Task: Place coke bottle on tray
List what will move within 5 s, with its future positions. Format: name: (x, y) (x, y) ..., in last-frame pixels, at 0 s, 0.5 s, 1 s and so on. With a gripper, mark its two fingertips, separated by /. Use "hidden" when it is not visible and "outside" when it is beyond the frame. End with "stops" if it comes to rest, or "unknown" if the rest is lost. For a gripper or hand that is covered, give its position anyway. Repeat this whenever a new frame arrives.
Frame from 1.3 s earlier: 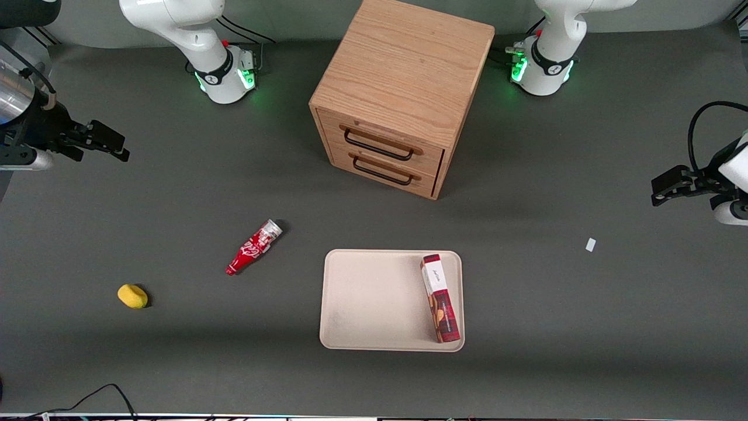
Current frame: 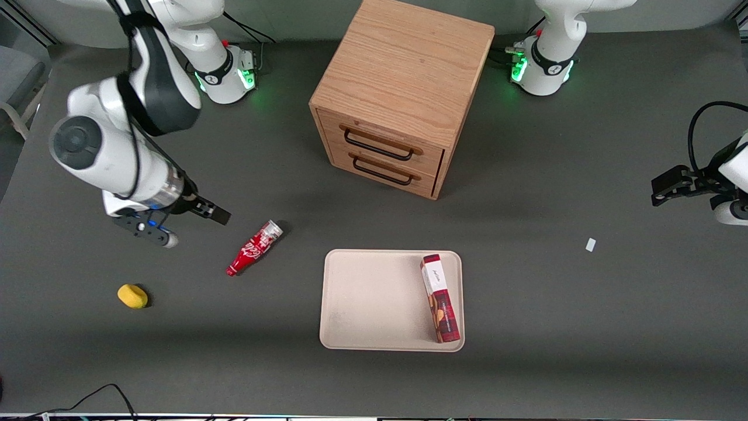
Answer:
red coke bottle: (255, 247) (255, 247) (255, 247) (254, 246) (254, 246) (246, 250) (232, 260) (272, 279) (312, 298) (336, 308) (341, 307)
gripper: (203, 206)/(233, 222) (242, 211)/(265, 231) (243, 225)/(263, 245) (247, 235)/(265, 253) (251, 241)/(262, 252) (249, 243)/(261, 254) (222, 253)/(238, 264) (243, 273)/(264, 278) (312, 301)/(332, 299) (330, 303)/(348, 302) (330, 305)/(353, 304)

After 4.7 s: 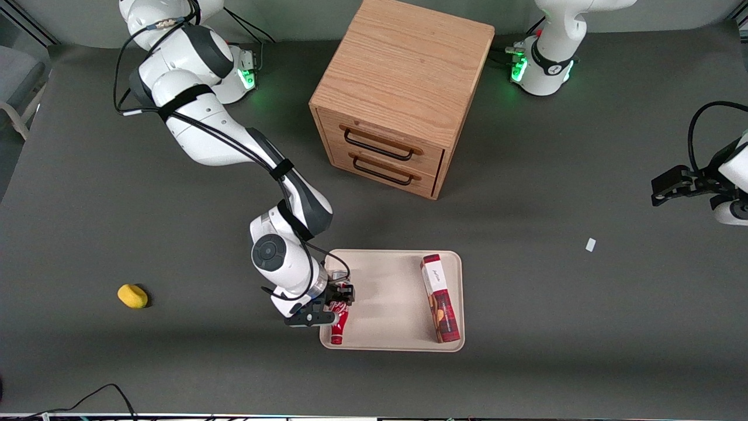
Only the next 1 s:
gripper: (332, 304)/(350, 303) (326, 307)/(356, 305) (289, 309)/(322, 309)

